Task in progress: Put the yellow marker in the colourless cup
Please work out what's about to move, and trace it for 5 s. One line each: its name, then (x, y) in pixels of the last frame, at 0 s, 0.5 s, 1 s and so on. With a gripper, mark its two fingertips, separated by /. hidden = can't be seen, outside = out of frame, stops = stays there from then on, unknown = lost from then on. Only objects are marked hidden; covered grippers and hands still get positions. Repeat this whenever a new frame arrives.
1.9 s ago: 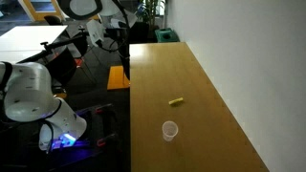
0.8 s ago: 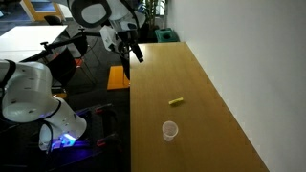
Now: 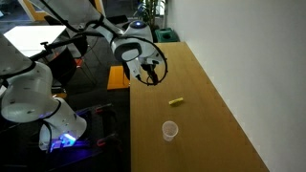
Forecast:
gripper: (156, 84)/(150, 75) (160, 91)/(154, 82) (162, 92)/(156, 83) (174, 97)/(167, 88) (179, 100)/(172, 91) (179, 101)/(172, 93) (179, 102)/(173, 94) (180, 104)/(174, 97) (179, 102)/(177, 99) (178, 99)/(177, 97) (178, 97)/(177, 95)

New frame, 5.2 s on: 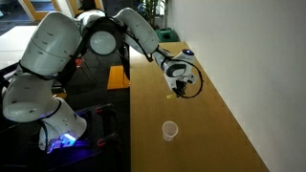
yellow marker: (175, 96) (181, 100) (186, 103) (186, 109) (184, 113) (184, 116) (181, 119) (175, 121) (174, 124) (174, 127) (174, 127)
gripper: (178, 97)/(177, 95) (184, 102)/(184, 100) (189, 105)/(190, 103) (188, 110)/(190, 109) (185, 115)/(188, 114) (186, 116)/(189, 115) (181, 121)/(184, 120) (175, 121)/(178, 121) (173, 127)/(176, 127) stops

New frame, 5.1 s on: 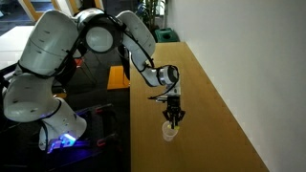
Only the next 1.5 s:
yellow marker: (174, 127) (170, 130) (168, 132) (168, 132)
gripper: (173, 129)/(176, 128) (171, 126)/(181, 125) (172, 118)/(186, 114) (178, 111)/(188, 103)

